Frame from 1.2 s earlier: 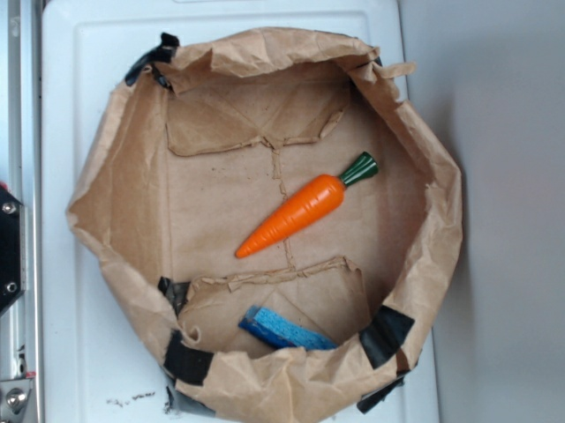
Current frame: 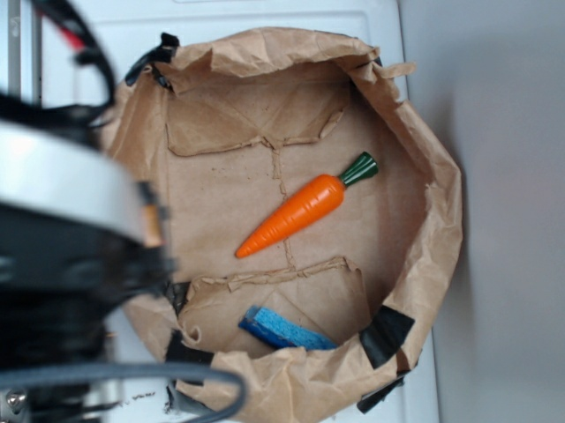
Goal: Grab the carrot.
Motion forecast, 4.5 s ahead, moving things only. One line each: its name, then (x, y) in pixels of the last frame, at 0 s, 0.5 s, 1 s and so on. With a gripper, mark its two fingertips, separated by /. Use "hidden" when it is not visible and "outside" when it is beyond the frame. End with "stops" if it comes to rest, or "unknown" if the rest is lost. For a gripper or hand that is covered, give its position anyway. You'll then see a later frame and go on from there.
orange toy carrot: (305, 206) (305, 206) (305, 206) (305, 206) (305, 206) (305, 206) (305, 206) (305, 206) (312, 211) (308, 229)
black robot gripper: (57, 357)/(66, 163) (244, 311)/(251, 131) (252, 304)/(257, 128) (299, 300)/(306, 135) (345, 294)/(351, 154) (354, 274)/(352, 146) (322, 263)/(318, 143) (285, 257)/(281, 145) (296, 264)/(291, 171) (291, 273)/(291, 200)

